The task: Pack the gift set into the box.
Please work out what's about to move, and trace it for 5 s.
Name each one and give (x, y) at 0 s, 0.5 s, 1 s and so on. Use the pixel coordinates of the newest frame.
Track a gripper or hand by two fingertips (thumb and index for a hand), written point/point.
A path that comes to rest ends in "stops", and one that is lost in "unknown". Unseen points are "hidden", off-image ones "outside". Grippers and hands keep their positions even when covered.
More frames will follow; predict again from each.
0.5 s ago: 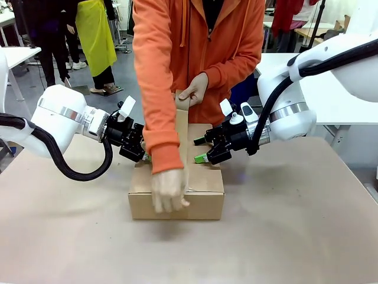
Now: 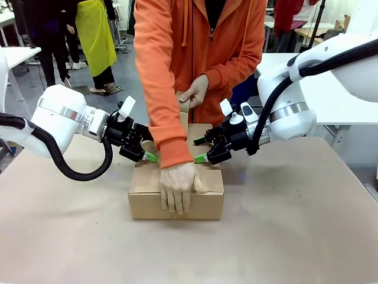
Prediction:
brown packing tape roll: (182, 102) hidden hidden hidden hidden hidden hidden hidden hidden (214, 120) hidden
hand on the left: (207, 191)/(186, 212) (204, 164)/(185, 188) (200, 138)/(184, 164) (197, 116)/(184, 143) (193, 114)/(185, 135) (189, 111)/(187, 128) (191, 115)/(188, 124) (191, 118)/(189, 123) (190, 118)/(191, 123) (188, 119)/(192, 124) outside
hand on the right: (180, 100)/(189, 108) (181, 97)/(188, 107) (181, 95)/(187, 105) (182, 95)/(186, 106) (184, 105)/(188, 113) (186, 115)/(190, 121) (188, 116)/(190, 122) (197, 114)/(199, 121) (210, 112)/(214, 118) (219, 111)/(223, 117) outside

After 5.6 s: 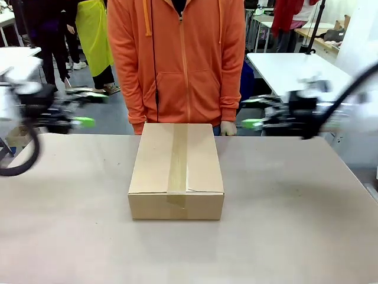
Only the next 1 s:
robot's left gripper: (92, 123)/(103, 100) (17, 136)/(19, 116) (27, 129)/(31, 108)
robot's right gripper: (245, 106)/(246, 122) (331, 107)/(328, 118) (316, 101)/(314, 114)

